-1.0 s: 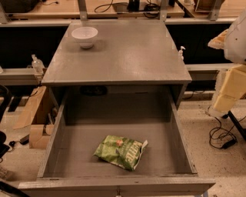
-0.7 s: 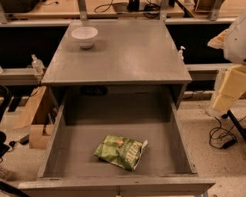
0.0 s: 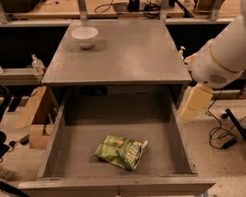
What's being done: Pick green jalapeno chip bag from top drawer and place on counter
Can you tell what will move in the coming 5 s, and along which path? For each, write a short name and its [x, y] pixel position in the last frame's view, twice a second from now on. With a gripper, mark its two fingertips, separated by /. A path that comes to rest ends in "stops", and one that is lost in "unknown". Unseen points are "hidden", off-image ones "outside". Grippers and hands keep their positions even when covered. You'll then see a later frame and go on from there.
green jalapeno chip bag: [120, 152] [120, 152] [120, 152] [120, 152] [120, 152] [120, 152] [120, 152] [119, 150] [118, 148] [118, 136] [120, 108]
robot gripper: [183, 120]/[184, 61] [160, 133]/[166, 78] [136, 147]/[148, 95] [129, 154]/[140, 105] [121, 160]/[131, 114] [117, 166]/[125, 124] [117, 168]/[124, 135] [117, 164]/[120, 139] [118, 155]/[119, 142] [118, 143]/[120, 129] [120, 116]/[123, 99]

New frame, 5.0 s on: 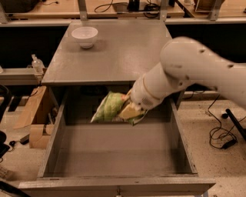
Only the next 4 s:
green jalapeno chip bag: [120, 108] [124, 84] [126, 70] [127, 61] [129, 53] [131, 44] [132, 40] [131, 41] [131, 45]
robot gripper: [120, 116]/[123, 99] [123, 92]/[128, 73] [124, 78]/[131, 58] [124, 69]/[132, 50] [125, 59]/[134, 42] [128, 49]/[136, 35] [129, 45]/[136, 31] [128, 46]/[136, 32] [125, 49]/[135, 33]

